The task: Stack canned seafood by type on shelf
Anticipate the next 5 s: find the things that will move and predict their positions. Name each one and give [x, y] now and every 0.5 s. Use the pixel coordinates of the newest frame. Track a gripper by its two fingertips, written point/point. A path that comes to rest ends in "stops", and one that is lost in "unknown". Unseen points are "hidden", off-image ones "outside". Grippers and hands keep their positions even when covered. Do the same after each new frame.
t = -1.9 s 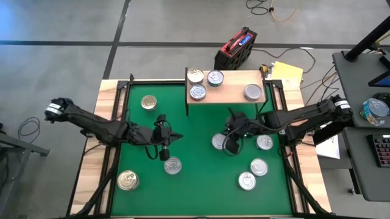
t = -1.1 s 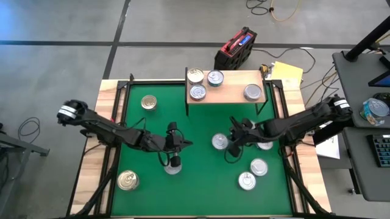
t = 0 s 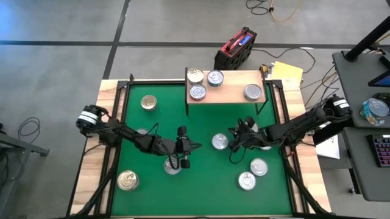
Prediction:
silver pull-tab can: [220, 142] [220, 142] [213, 149] [211, 150] stops
robot's left gripper: [201, 145]/[201, 145] [201, 145]/[201, 145] [201, 145]/[201, 145] [201, 149]/[201, 149] [201, 148]/[201, 150] [206, 151]/[206, 154] [207, 152]/[207, 154] [205, 153]/[205, 155] [208, 152]/[208, 152] [205, 155]/[205, 155] [204, 157]/[204, 157]
robot's right gripper: [228, 129]/[228, 129] [223, 132]/[223, 132] [216, 141]/[216, 141] [217, 140]/[217, 140] [221, 143]/[221, 143] [221, 144]/[221, 143] [221, 145]/[222, 142] [218, 147]/[223, 142] stops

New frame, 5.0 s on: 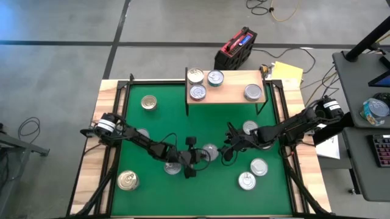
robot's right gripper: [217, 150]/[223, 143] [215, 151]/[221, 144] [210, 155]/[214, 146] [209, 156]/[214, 147] [207, 159]/[213, 148] [206, 158]/[210, 149] [216, 151]/[218, 147] [215, 151]/[215, 149] [214, 150]/[214, 149] [214, 148]/[213, 148] [213, 146]/[212, 146]

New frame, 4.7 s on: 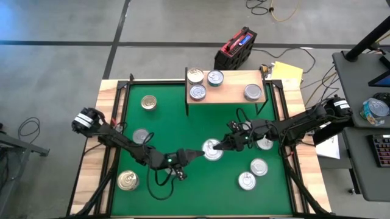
silver pull-tab can: [213, 150] [212, 148] [211, 146] [205, 143] [197, 144] [197, 148] [197, 151] [198, 152] [205, 144] [213, 127] [220, 108]
robot's left gripper: [204, 153]/[204, 153] [207, 152]/[207, 152] [207, 150]/[207, 150] [202, 144]/[202, 147] [190, 146]/[191, 151] [187, 151]/[187, 156] [193, 151]/[193, 156] [193, 151]/[194, 158] [191, 141]/[193, 150] [187, 132]/[191, 141] [185, 129]/[190, 138]
robot's right gripper: [213, 148]/[213, 147] [212, 145]/[212, 145] [212, 145]/[211, 144] [214, 148]/[212, 145] [219, 155]/[215, 145] [217, 155]/[217, 141] [209, 158]/[209, 143] [204, 156]/[204, 147] [209, 150]/[208, 144] [222, 128]/[222, 123] [227, 105]/[228, 99]

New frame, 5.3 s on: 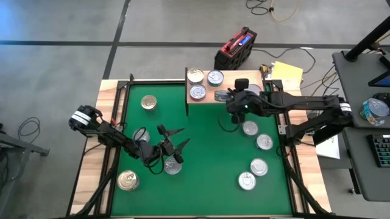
silver pull-tab can: [224, 96] [222, 96] [220, 96] [219, 96] [218, 96] stops
robot's right gripper: [227, 100]/[227, 95] [226, 102]/[226, 96] [224, 101]/[224, 96] [221, 100]/[221, 95] [220, 100]/[220, 95] [221, 101]/[221, 94] [220, 102]/[222, 92] [223, 103]/[226, 91] [222, 102]/[227, 90] [219, 106]/[222, 97] [213, 107]/[213, 107]

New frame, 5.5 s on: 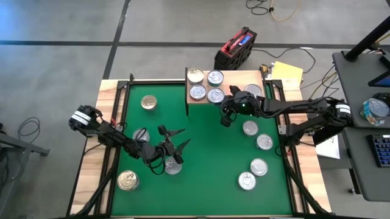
robot's left gripper: [185, 130]/[190, 139] [185, 130]/[190, 139] [185, 130]/[190, 139] [185, 130]/[190, 139] [186, 137]/[191, 146] [193, 143]/[197, 152] [189, 143]/[194, 152] [180, 151]/[183, 158] [159, 168]/[162, 174] [136, 176]/[137, 176] [128, 176]/[128, 176]
robot's right gripper: [215, 104]/[215, 104] [216, 101]/[216, 101] [217, 101]/[217, 100] [219, 103]/[219, 103] [218, 122]/[218, 122] [223, 146]/[223, 146] [226, 148]/[226, 148] [235, 140]/[235, 140] [232, 139]/[232, 139] stops

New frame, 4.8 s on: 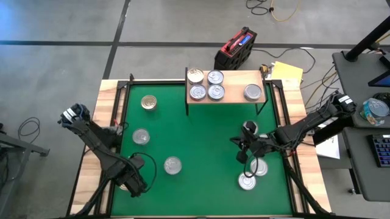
robot's left gripper: [129, 178]/[129, 178] [131, 176]/[131, 176] [135, 177]/[135, 177] [139, 175]/[139, 175] [141, 174]/[141, 174] [142, 174]/[142, 174] [142, 174]/[142, 174] [144, 176]/[144, 176] [139, 171]/[139, 171] [135, 176]/[137, 176] [127, 179]/[139, 181]
robot's right gripper: [230, 140]/[230, 140] [229, 140]/[229, 140] [229, 140]/[229, 140] [232, 134]/[232, 134] stops

